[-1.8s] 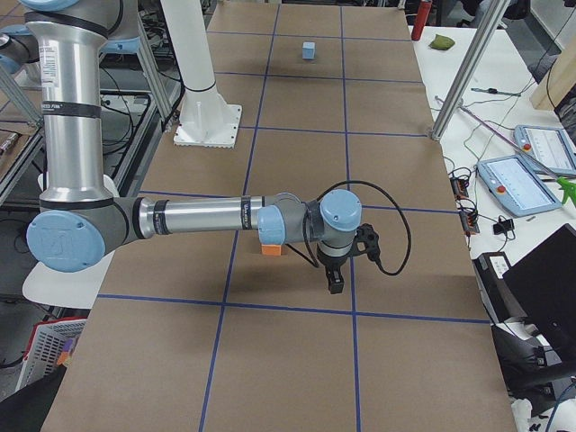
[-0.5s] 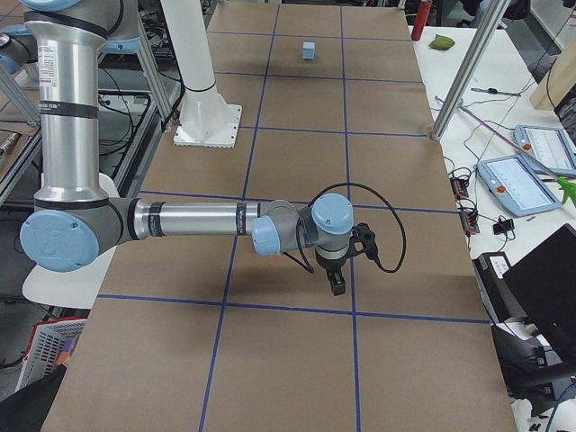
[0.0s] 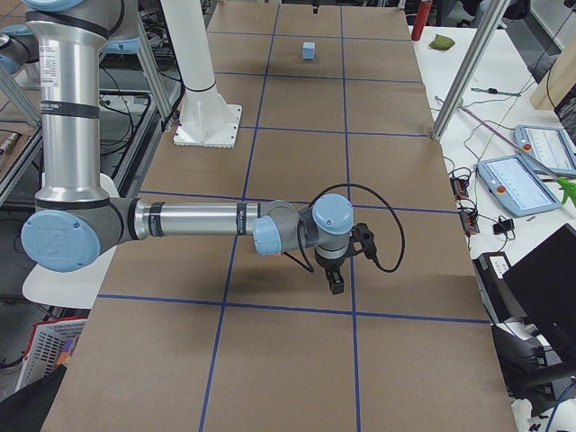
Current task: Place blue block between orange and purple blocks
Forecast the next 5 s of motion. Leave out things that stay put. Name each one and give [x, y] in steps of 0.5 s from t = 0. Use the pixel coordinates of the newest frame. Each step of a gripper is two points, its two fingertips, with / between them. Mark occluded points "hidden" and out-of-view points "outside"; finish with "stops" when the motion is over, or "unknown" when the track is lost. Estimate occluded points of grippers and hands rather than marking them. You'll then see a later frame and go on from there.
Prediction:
light blue block: [309, 50] [309, 50] [309, 50] [310, 53] [312, 59] [315, 65] [310, 98] [306, 128] [304, 145] stops
robot's left gripper: [314, 8]/[312, 14] [311, 27]/[310, 33] [311, 38]/[309, 46] [307, 46]/[305, 54] [308, 48]/[306, 57] [312, 61]/[313, 66] [306, 101]/[308, 106] [307, 134]/[309, 142] [303, 143]/[305, 152] [308, 134]/[310, 146] [308, 111]/[309, 121]
robot's right gripper: [324, 259]/[334, 288] [322, 257]/[332, 286] [322, 256]/[331, 284] [321, 255]/[330, 284] [320, 255]/[329, 283] [320, 255]/[329, 282] [319, 254]/[329, 282] [318, 253]/[328, 281] [313, 253]/[324, 281] [312, 241]/[323, 268] [317, 200]/[320, 225]

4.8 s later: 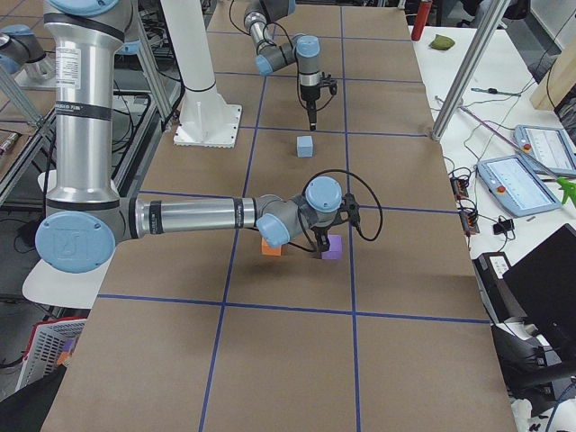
light blue block: [305, 146] [305, 146] [305, 146] [305, 146] [305, 146] [305, 146] [305, 147] [308, 149] [314, 152] [310, 179] [303, 213]
robot's left gripper: [310, 121]/[311, 132] [305, 92]/[305, 101] [307, 74]/[307, 82] stops
robot's right gripper: [314, 219]/[321, 245] [316, 173]/[317, 196] [307, 142]/[305, 163] [303, 132]/[302, 150] [299, 136]/[302, 153] [301, 137]/[306, 153] [303, 141]/[308, 157] [307, 145]/[311, 156] [317, 146]/[319, 157] [320, 189]/[320, 202] [307, 224]/[305, 239]

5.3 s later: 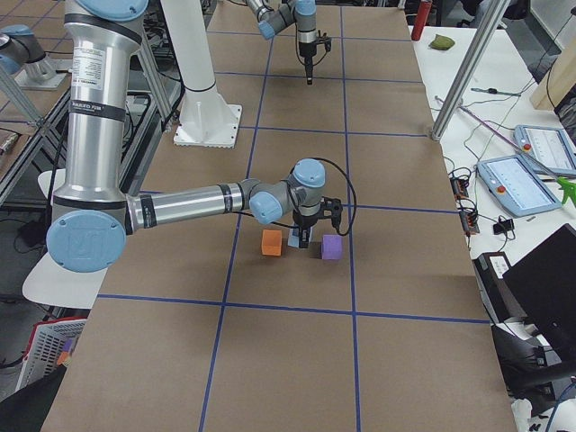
light blue block: [298, 237] [300, 238] [303, 239] [306, 240] [308, 242] stops
robot's left gripper: [307, 76]/[308, 85] [307, 76]/[308, 85] [307, 76]/[308, 85] [307, 76]/[308, 85] [307, 76]/[308, 85] [307, 76]/[308, 85] [307, 76]/[308, 85] [307, 76]/[308, 85] [307, 76]/[308, 85] [307, 73]/[308, 81] [310, 53]/[310, 62]
robot's right gripper: [304, 231]/[303, 247] [307, 234]/[307, 250] [308, 235]/[308, 250] [311, 237]/[311, 252] [313, 237]/[314, 251] [313, 236]/[314, 251] [312, 237]/[313, 252] [311, 238]/[312, 253] [311, 233]/[312, 255] [310, 224]/[312, 246] [317, 224]/[317, 249]

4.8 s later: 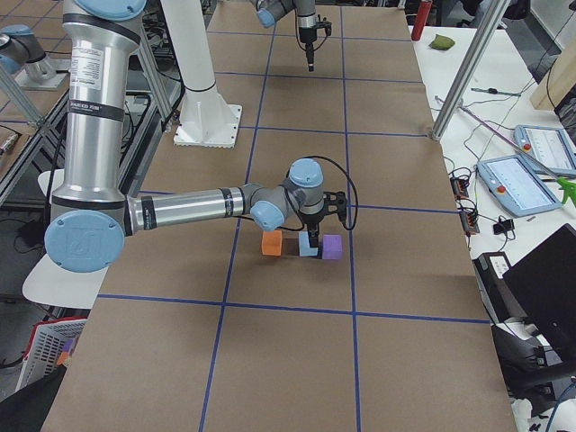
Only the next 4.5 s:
robot's left gripper: [308, 64]/[309, 72] [315, 30]/[313, 38] outside/[318, 7] outside outside stops
robot's right gripper: [314, 221]/[315, 245] [318, 227]/[318, 254] [318, 238]/[321, 267] [318, 244]/[322, 274] [316, 241]/[322, 269] stops

